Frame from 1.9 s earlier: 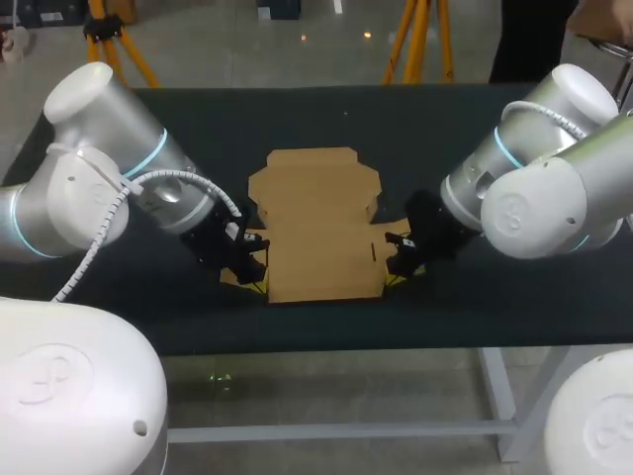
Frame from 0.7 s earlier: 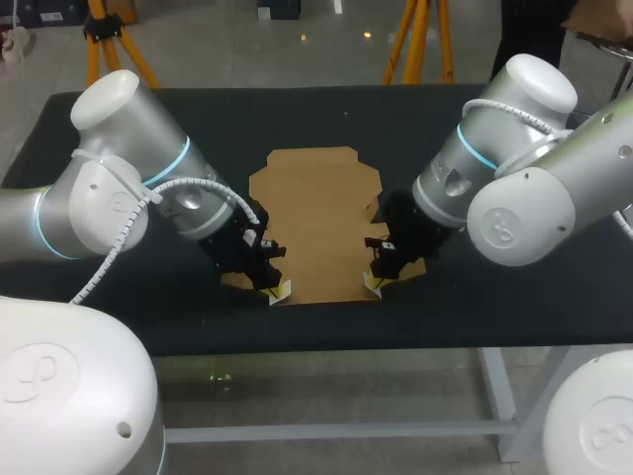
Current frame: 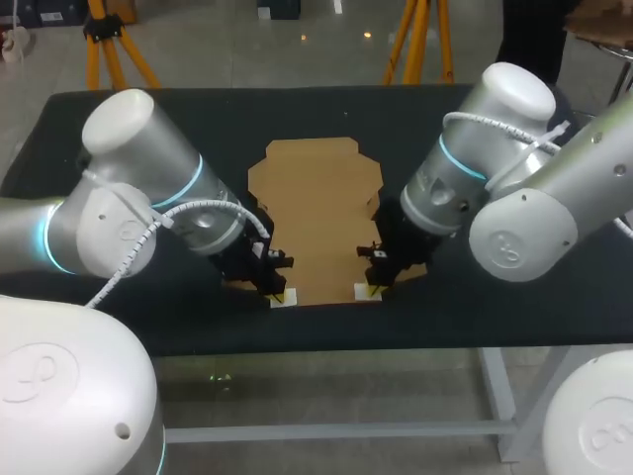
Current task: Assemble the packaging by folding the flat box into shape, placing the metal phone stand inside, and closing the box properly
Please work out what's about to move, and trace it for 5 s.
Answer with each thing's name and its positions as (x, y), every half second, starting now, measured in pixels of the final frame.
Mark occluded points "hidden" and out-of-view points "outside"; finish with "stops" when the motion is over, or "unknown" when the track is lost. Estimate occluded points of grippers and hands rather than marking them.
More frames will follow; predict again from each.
robot's left gripper: (278, 295) (282, 295) (272, 262) (258, 223) (247, 192) (234, 171) (221, 163) (214, 162) stops
robot's right gripper: (376, 289) (376, 284) (402, 253) (427, 212) (433, 188) (420, 175) (402, 171) (389, 171) (383, 174) (372, 175) (368, 178)

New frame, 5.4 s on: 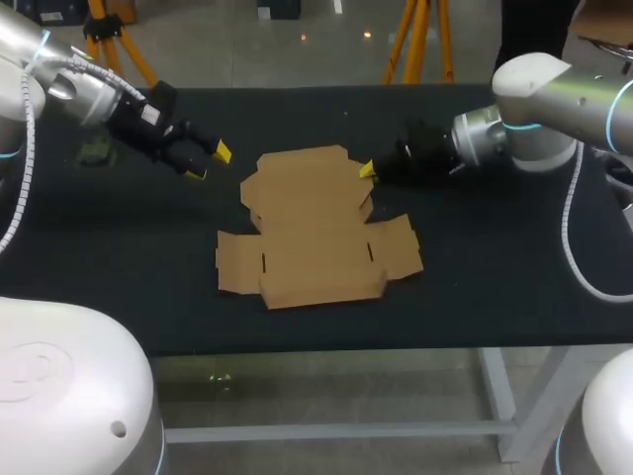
brown cardboard box: (315, 233) (316, 228) (318, 226) (318, 224) (318, 214) (316, 206) (313, 198) (312, 193) (309, 189) (306, 185) (304, 182)
robot's left gripper: (210, 163) (213, 163) (213, 161) (214, 157) (216, 151) (221, 141) (224, 146) (237, 138) (247, 136) (261, 138) (271, 138)
robot's right gripper: (368, 176) (374, 171) (378, 169) (379, 167) (383, 159) (382, 150) (381, 144) (379, 140) (376, 136) (373, 134) (372, 131)

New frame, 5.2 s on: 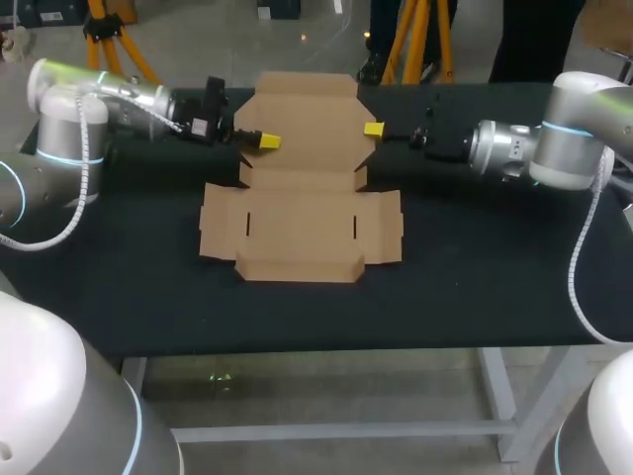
brown cardboard box: (303, 180) (302, 175) (301, 170) (305, 159) (313, 143) (318, 134) (318, 134) (318, 134) (325, 133) (331, 130) (338, 126)
robot's left gripper: (272, 139) (273, 138) (272, 135) (274, 118) (284, 98) (285, 95) (285, 95) (285, 95) (291, 97) (297, 92) (302, 94)
robot's right gripper: (371, 130) (370, 130) (376, 129) (403, 132) (420, 145) (424, 148) (416, 157) (412, 182) (394, 189) (384, 204) (387, 213)

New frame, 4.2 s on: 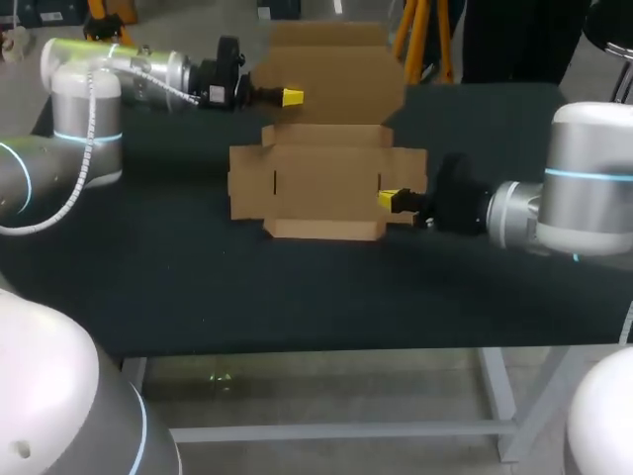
brown cardboard box: (327, 133) (334, 128) (340, 125) (341, 129) (335, 137) (332, 139) stops
robot's left gripper: (295, 95) (299, 93) (306, 94) (306, 98) (297, 103) (299, 104) (295, 104) stops
robot's right gripper: (387, 198) (385, 208) (389, 218) (393, 228) (387, 234) (378, 237) (369, 238) (366, 239) (359, 242) (347, 252) (346, 252)

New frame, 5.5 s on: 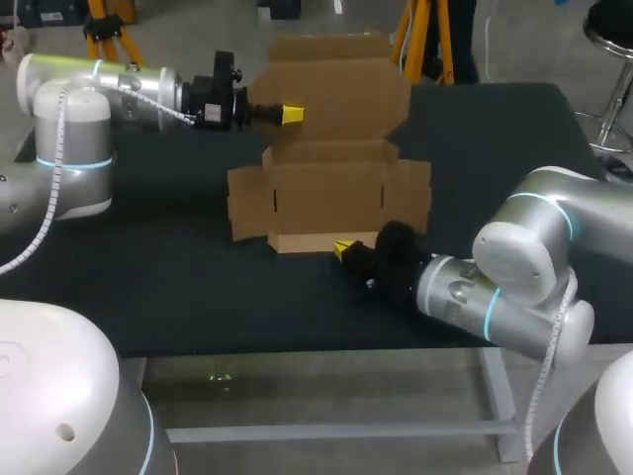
brown cardboard box: (328, 145) (328, 146) (327, 146) (327, 147) (328, 155) (328, 160) (328, 165) (329, 168) (329, 163) (329, 157) (326, 154)
robot's left gripper: (295, 112) (294, 113) (293, 114) (293, 117) (294, 127) (294, 137) (291, 149) (291, 154) (291, 141) (290, 134) (288, 131)

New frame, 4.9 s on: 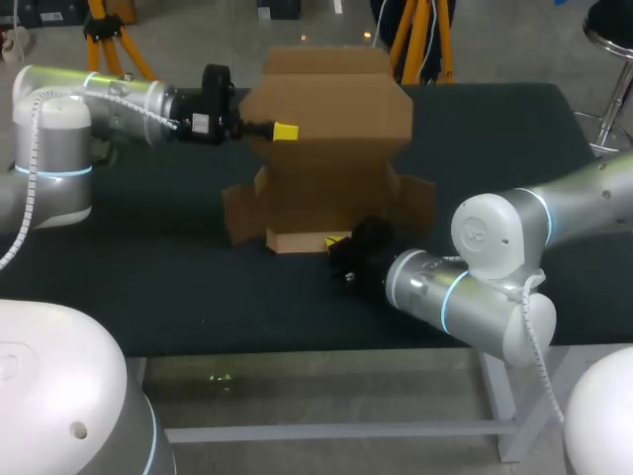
robot's left gripper: (289, 131) (287, 133) (288, 140) (290, 145) (289, 150) (289, 151) (291, 149) (289, 153) (289, 154) (286, 152) (290, 156)

